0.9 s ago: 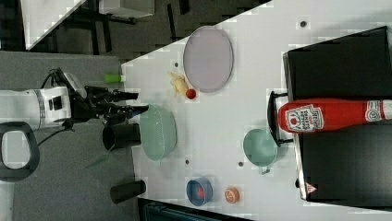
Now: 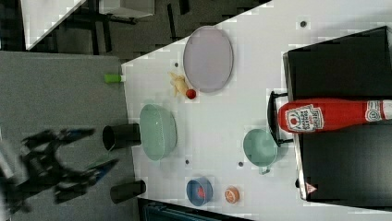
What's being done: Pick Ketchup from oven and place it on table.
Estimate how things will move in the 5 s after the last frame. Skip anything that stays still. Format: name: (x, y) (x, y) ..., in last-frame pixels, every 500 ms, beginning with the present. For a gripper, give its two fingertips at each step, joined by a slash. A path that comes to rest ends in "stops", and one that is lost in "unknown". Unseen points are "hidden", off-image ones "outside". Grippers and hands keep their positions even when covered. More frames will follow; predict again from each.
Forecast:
red plush ketchup bottle: (334, 114) (334, 114) (334, 113) (335, 110) (332, 109) (324, 110) (318, 111) (317, 109) stops
black robot gripper: (95, 131)/(118, 161) (193, 112)/(209, 148) (284, 95)/(293, 136) (295, 96)/(300, 129) (297, 97)/(302, 125) (291, 99)/(297, 125) (276, 101)/(282, 124) (233, 105)/(239, 119) (190, 109)/(195, 113) (193, 115)/(197, 116) (217, 122)/(221, 123)

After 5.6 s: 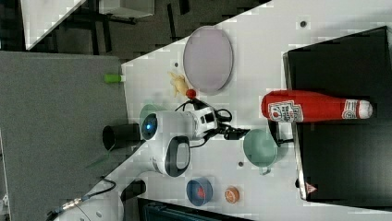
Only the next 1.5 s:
black robot gripper: (247, 130)/(250, 131) (190, 106)/(205, 121) (142, 101)/(159, 126) (110, 103)/(126, 134)

